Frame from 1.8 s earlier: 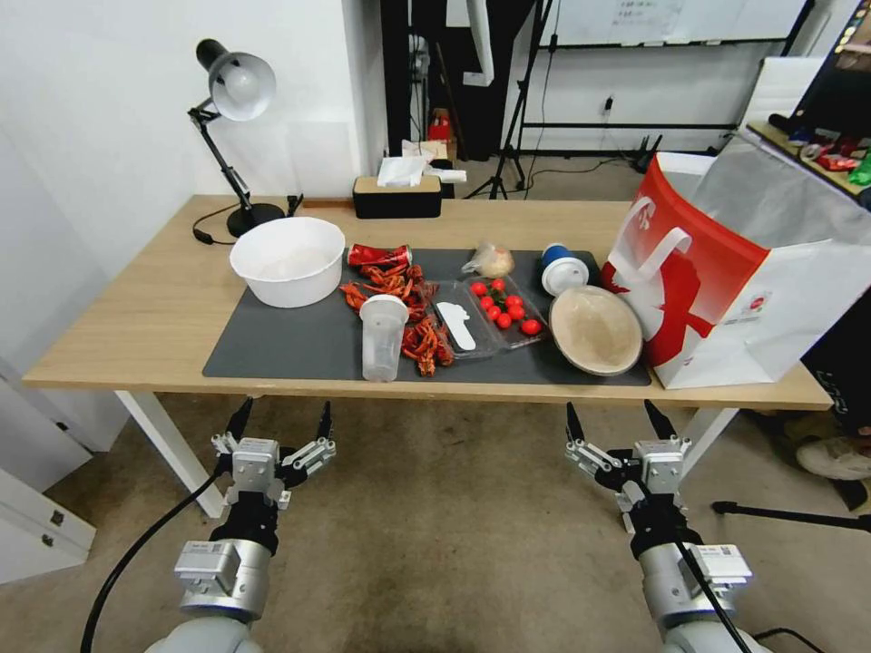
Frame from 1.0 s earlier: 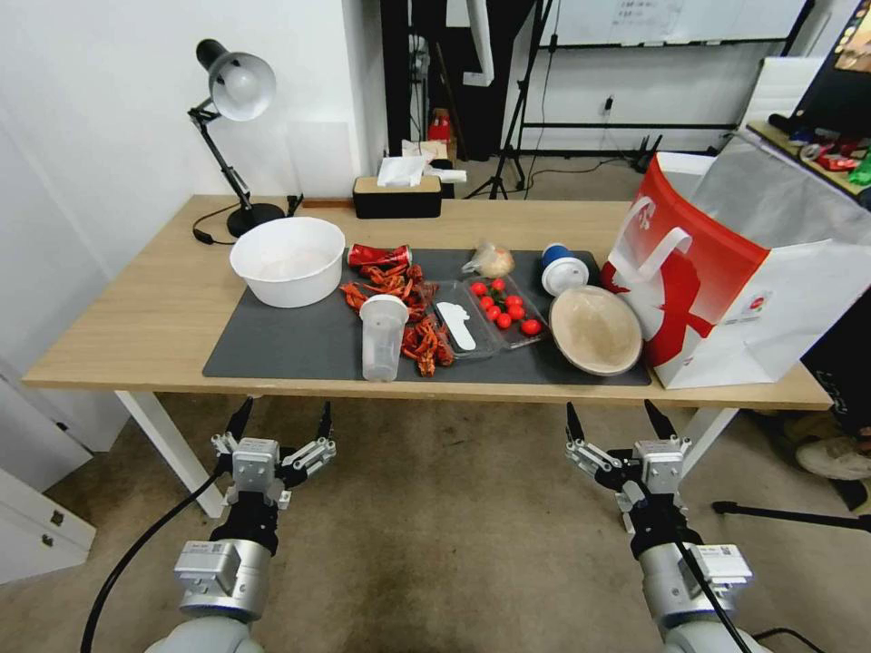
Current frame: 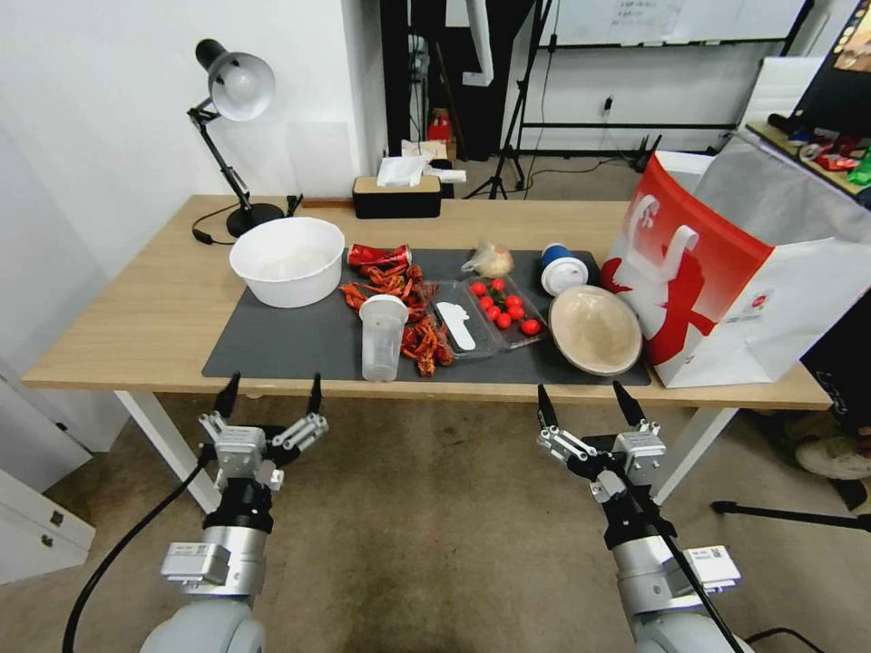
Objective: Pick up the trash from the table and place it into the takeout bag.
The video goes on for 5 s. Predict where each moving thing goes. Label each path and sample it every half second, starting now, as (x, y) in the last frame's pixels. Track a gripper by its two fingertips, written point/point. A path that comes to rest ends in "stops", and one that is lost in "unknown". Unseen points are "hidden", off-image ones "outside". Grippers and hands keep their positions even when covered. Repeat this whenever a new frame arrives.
beige paper bowl: (596, 331) (596, 331) (596, 331) (596, 331) (596, 331) (596, 331) (596, 331) (586, 306) (587, 256) (772, 119) (765, 180)
robot's left gripper: (240, 373)/(317, 374) (240, 369)/(315, 371) (249, 388)/(321, 390) (247, 391)/(319, 394) (236, 391)/(309, 393) (231, 393)/(306, 394) (230, 394)/(304, 395) (224, 400)/(298, 399) (217, 397)/(292, 395) (223, 395)/(297, 393) (226, 396)/(299, 394)
robot's right gripper: (616, 382)/(543, 385) (618, 392)/(546, 394) (630, 403)/(564, 390) (613, 385)/(583, 344) (602, 383)/(583, 335) (600, 377)/(586, 330) (596, 372)/(591, 349) (607, 353)/(607, 353) (620, 290)/(620, 290) (859, 147)/(859, 147) (853, 181)/(831, 175)

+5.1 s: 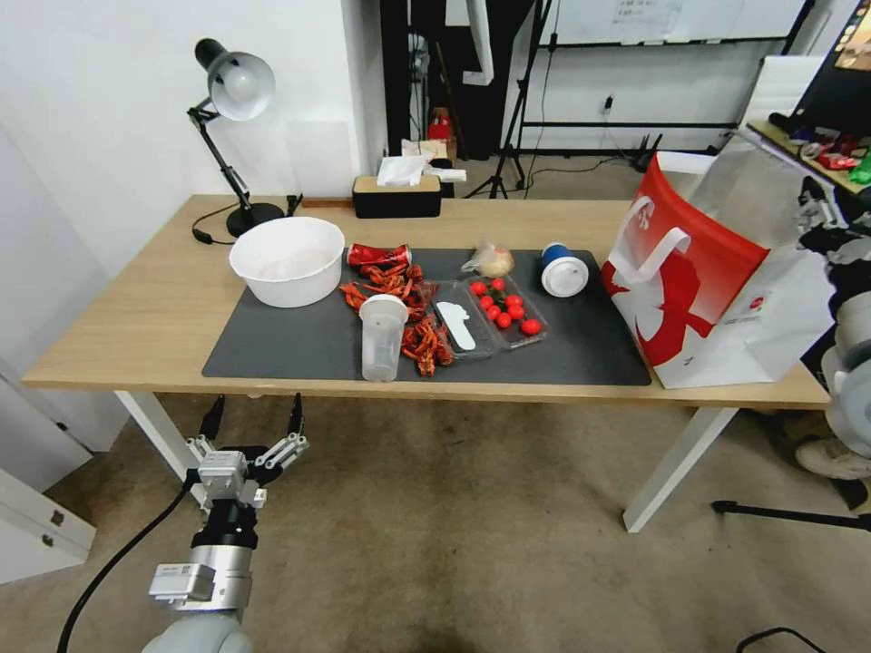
robot's left gripper: (225, 396)/(298, 395) (223, 395)/(296, 393) (221, 399)/(294, 397) (247, 412)/(315, 415) (252, 418)/(318, 421) (251, 419)/(317, 422) (254, 412)/(321, 416) stops
robot's right gripper: (849, 184)/(820, 175) (828, 187)/(762, 164) (679, 293)/(610, 299) (660, 389)/(592, 392) (653, 413)/(589, 415) (628, 399)/(566, 403) (564, 321)/(504, 326) (547, 287)/(491, 285) (555, 262)/(499, 254) (580, 253)/(527, 242) (591, 260)/(540, 249)

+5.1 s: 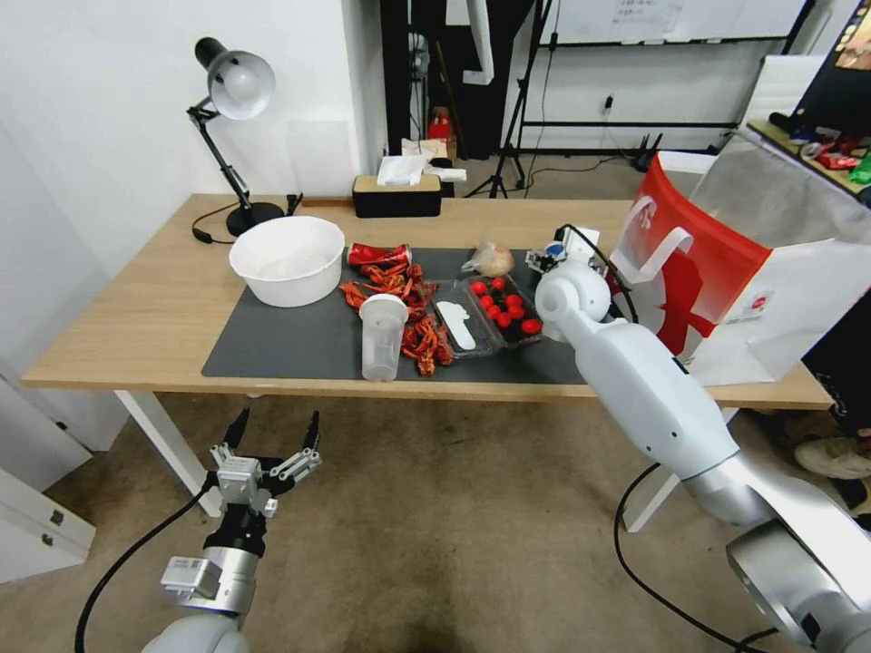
blue paper cup with white lid: (562, 269) (562, 269) (562, 269) (562, 269) (563, 269) (567, 258) (566, 244) hidden hidden hidden hidden
robot's right gripper: (592, 259)/(541, 248) (597, 260)/(546, 250) (597, 267)/(547, 257) (590, 276)/(542, 264) (585, 282)/(548, 271) (594, 265)/(553, 257) (589, 236)/(545, 232) (793, 120)/(728, 107) (853, 159)/(770, 138) (800, 151)/(718, 132) (684, 222)/(613, 219)

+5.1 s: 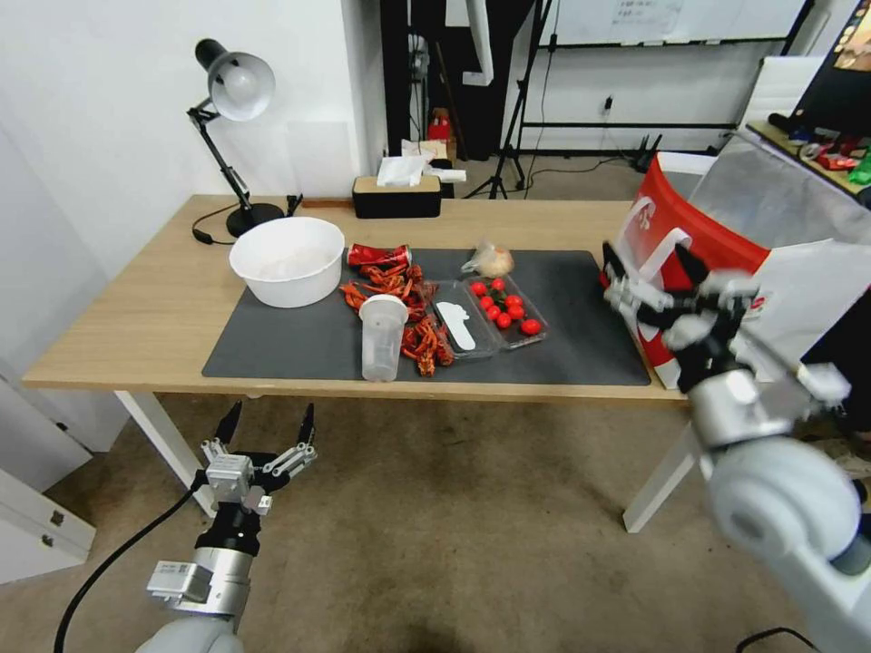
robot's right gripper: (679, 248)/(609, 248) (692, 392)/(625, 388) (668, 414)/(606, 410) (662, 408)/(600, 405) (600, 345)/(539, 347) (547, 280)/(490, 285) (519, 239)/(463, 239) (518, 233)/(465, 230) (506, 230)/(457, 228) (509, 239)/(461, 237) (518, 244)/(472, 242)

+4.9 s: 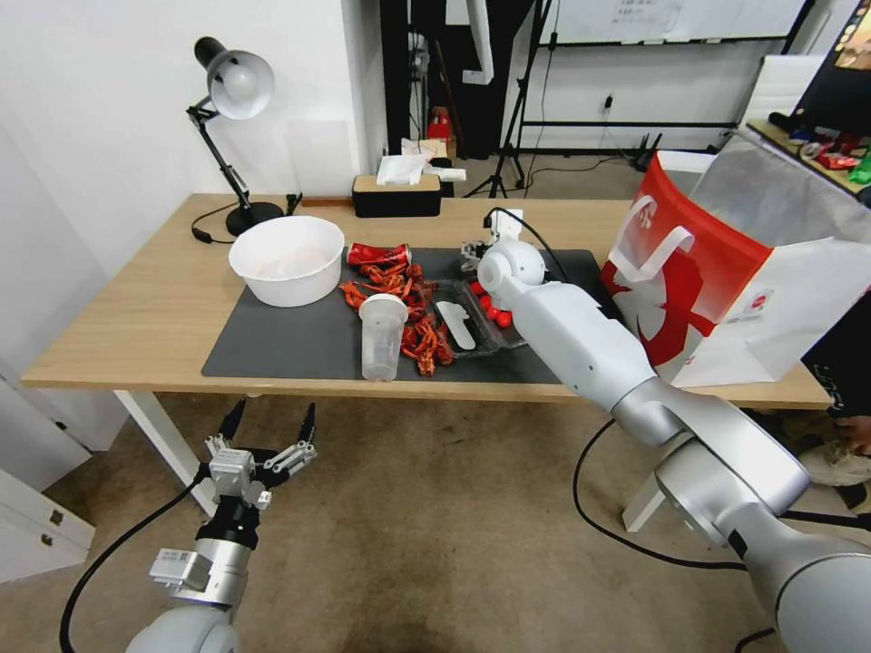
bun in plastic wrapper: (491, 260) (491, 260) (494, 241) (496, 223) (498, 204) (575, 180) (651, 156) (727, 171) (739, 184) hidden hidden
robot's right gripper: (519, 243)/(472, 240) (514, 253)/(474, 250) (505, 261)/(489, 259) (503, 262)/(501, 261) (504, 204)/(501, 203) (533, 183)/(530, 183) (645, 149)/(641, 149) (760, 179)/(748, 176) (787, 192)/(731, 181) (796, 165)/(715, 149) (724, 217)/(649, 211)

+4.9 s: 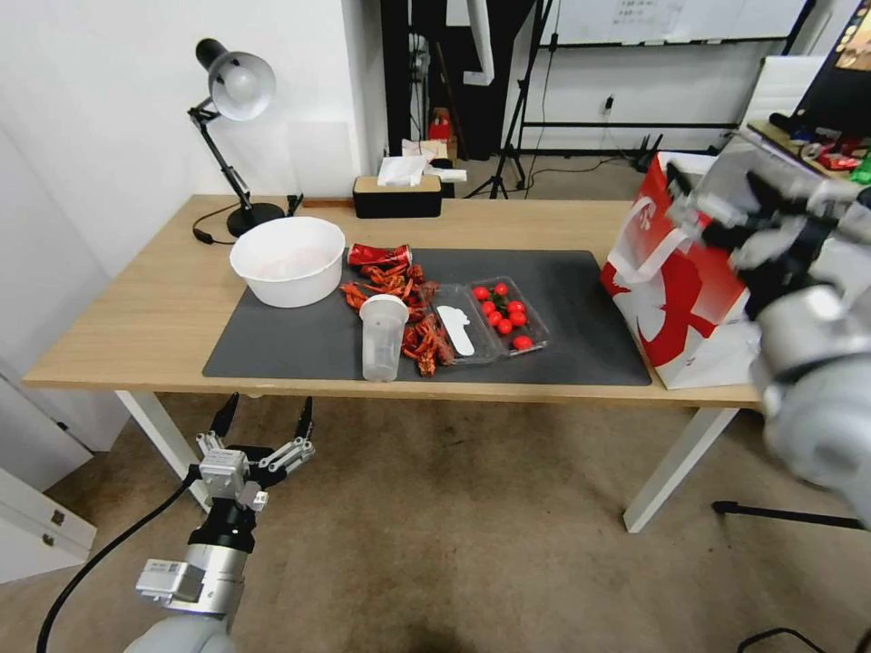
clear plastic cup with lid: (382, 336) (382, 336) (382, 336) (382, 336) (382, 336) (382, 336) (382, 336) (384, 335) (401, 295) (428, 229) (455, 163)
robot's left gripper: (240, 394)/(310, 399) (242, 395)/(312, 399) (245, 397)/(315, 402) (267, 384)/(334, 389) (293, 356)/(350, 353) (321, 343)/(374, 342) (353, 336)/(404, 336) (365, 344)/(415, 342) (376, 339)/(402, 337) (380, 279)/(388, 279) (462, 173)/(466, 172)
robot's right gripper: (765, 157)/(684, 147) (691, 358)/(620, 355) (682, 407)/(616, 402) (675, 418)/(610, 413) (657, 405)/(592, 404) (665, 402)/(596, 400) (675, 406)/(604, 402) (681, 410)/(610, 406) stops

